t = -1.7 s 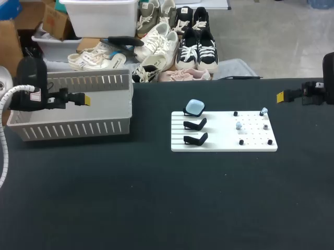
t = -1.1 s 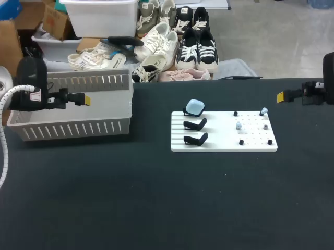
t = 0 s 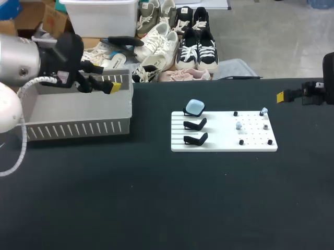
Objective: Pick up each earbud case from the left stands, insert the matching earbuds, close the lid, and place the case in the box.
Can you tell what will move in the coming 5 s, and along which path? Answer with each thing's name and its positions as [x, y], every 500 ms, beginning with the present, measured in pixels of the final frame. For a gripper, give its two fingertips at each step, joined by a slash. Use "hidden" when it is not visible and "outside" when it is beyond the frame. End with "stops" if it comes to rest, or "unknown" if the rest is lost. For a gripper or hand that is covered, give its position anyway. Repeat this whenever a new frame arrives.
robot's left gripper: [103, 71]/[119, 87] [133, 70]/[140, 92] [132, 72]/[139, 93] [149, 83]/[155, 105] [171, 83]/[174, 103] [181, 92]/[185, 111] [187, 97]/[191, 115] [188, 100]/[193, 117] [189, 101]/[195, 118] stops

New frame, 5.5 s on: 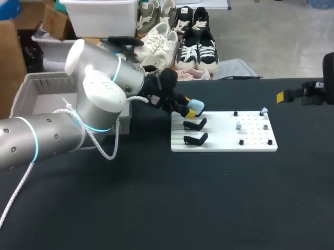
light blue earbud case: [195, 107] [194, 104] [193, 101] [194, 97] [202, 92] [210, 87] [212, 89] [213, 91] [212, 92] stops
robot's left gripper: [192, 105]/[195, 114] [193, 107]/[195, 113] [193, 108]/[195, 112] [191, 96]/[192, 101] [194, 85]/[195, 91] [208, 85]/[209, 92] [211, 87]/[212, 94] [211, 90]/[213, 97] [210, 92]/[211, 99] [207, 91]/[209, 97] [214, 99]/[216, 105]
robot's right gripper: [279, 99]/[302, 101] [279, 99]/[302, 101] [279, 99]/[302, 101] [279, 99]/[302, 101] [257, 99]/[280, 99] [229, 99]/[251, 96] [221, 97]/[241, 95] [219, 94]/[238, 91] [226, 75]/[244, 71] [255, 91]/[276, 85] [266, 94]/[289, 86]

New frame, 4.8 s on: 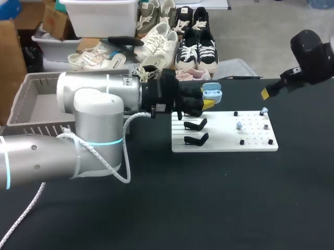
robot's left gripper: [212, 95]/[213, 102] [214, 101]/[215, 107] stops
robot's right gripper: [265, 96]/[287, 88] [266, 97]/[291, 88] [266, 97]/[291, 88] [269, 101]/[295, 91] [265, 113]/[290, 97] [266, 118]/[282, 105] [265, 115]/[276, 106] [262, 116]/[271, 109] stops

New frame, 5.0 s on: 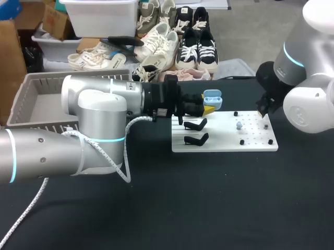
light blue earbud: hidden hidden hidden hidden hidden hidden hidden hidden hidden [236, 95] [227, 95]
robot's right gripper: [262, 114]/[270, 110] [264, 113]/[269, 111] [264, 114]/[268, 112] [266, 109]/[270, 107] [268, 109]/[271, 107] [272, 121]/[275, 118] [272, 121]/[275, 118] [269, 111]/[273, 109] [253, 105]/[259, 105] [237, 99]/[243, 101] [218, 94]/[222, 97]

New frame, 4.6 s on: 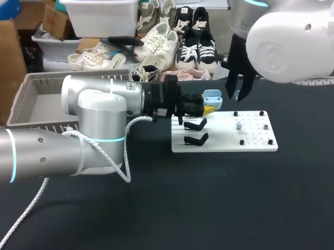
light blue earbud: [236, 95] [225, 95] [215, 95] [216, 96] [217, 96] [216, 96] [215, 97] [216, 98] stops
robot's right gripper: [233, 96]/[238, 99] [216, 95]/[221, 97] [214, 95]/[219, 96] [215, 95]/[220, 96] [216, 97]/[221, 98] [216, 96]/[221, 97] [215, 97]/[220, 99] [215, 99]/[220, 100] [215, 99]/[220, 100] [216, 100]/[221, 101] [215, 102]/[220, 103]

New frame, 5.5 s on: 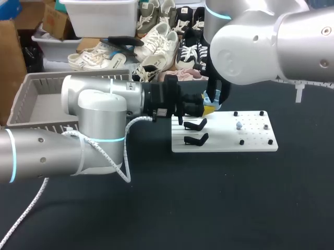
light blue earbud case: [212, 100] [212, 100] [212, 100] [212, 100] [212, 100] [212, 100] [209, 99] [201, 99] [195, 99] stops
light blue earbud: [216, 101] [216, 101] [217, 101] [217, 101] [217, 101] [217, 101] [214, 100] [205, 99] [199, 99] stops
robot's left gripper: [212, 102]/[213, 108] [212, 102]/[213, 108] [212, 102]/[213, 108] [212, 102]/[213, 108] [212, 102]/[213, 108] [212, 102]/[213, 108] [211, 101]/[213, 107] [200, 101]/[202, 107] [195, 101]/[197, 107] stops
robot's right gripper: [215, 101]/[220, 103] [215, 101]/[220, 103] [210, 96]/[225, 100] [233, 98]/[248, 103] [240, 112]/[254, 118] [235, 121]/[249, 127] [238, 124]/[251, 131] [236, 124]/[250, 131] [235, 123]/[248, 129] [231, 124]/[244, 129] [231, 124]/[244, 130]

